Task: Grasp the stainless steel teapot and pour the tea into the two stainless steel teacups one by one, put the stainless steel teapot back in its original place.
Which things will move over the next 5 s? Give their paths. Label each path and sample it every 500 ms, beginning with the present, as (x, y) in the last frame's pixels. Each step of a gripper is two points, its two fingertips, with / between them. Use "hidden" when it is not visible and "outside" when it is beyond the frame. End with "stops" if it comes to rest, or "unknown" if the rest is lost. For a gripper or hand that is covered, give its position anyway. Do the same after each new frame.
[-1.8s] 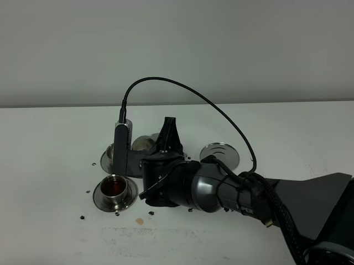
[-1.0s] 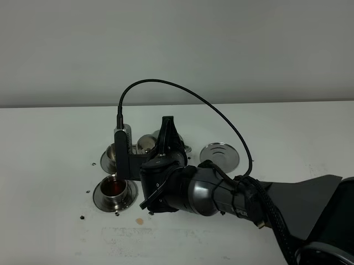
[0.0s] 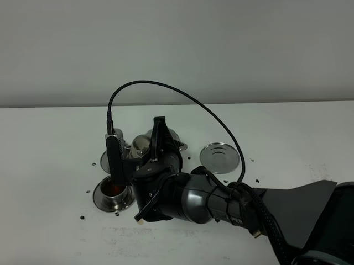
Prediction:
stainless steel teapot: (154, 147) (154, 149) (154, 150) (154, 150) (154, 147) (155, 146) (154, 144) (154, 142) stops
black robot gripper: (165, 156)/(164, 149) (164, 157)/(163, 150) (164, 158)/(162, 151) (164, 158)/(162, 151) (164, 156)/(162, 149) (165, 154)/(163, 147) (165, 152)/(163, 145) (165, 151)/(163, 143) stops

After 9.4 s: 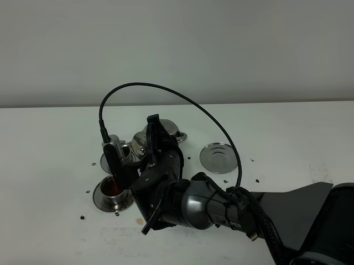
stainless steel teapot: (154, 139) (155, 142) (155, 142) (153, 136) (149, 124) (149, 127) (154, 148) (159, 156) (180, 142) (209, 125) (212, 131)
black robot gripper: (165, 147)/(162, 140) (166, 150)/(163, 143) (166, 150)/(163, 143) (164, 145)/(162, 138) (160, 136)/(160, 129) (162, 139)/(165, 133) (168, 157)/(173, 153) (172, 165)/(176, 161) (192, 152)/(197, 148) (220, 134)/(225, 130) (222, 139)/(227, 136)

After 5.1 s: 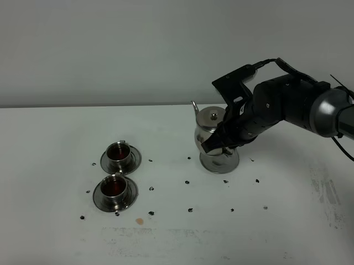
stainless steel teapot: (213, 131) (213, 136) (213, 141) (219, 144) stops
black robot gripper: (222, 140)/(227, 136) (223, 144)/(228, 141) (222, 149)/(227, 145) (227, 151)/(232, 148) (226, 153)/(231, 150) (226, 153)/(231, 150) (223, 155)/(233, 151) (222, 153)/(238, 148) (271, 124)/(289, 121) outside outside

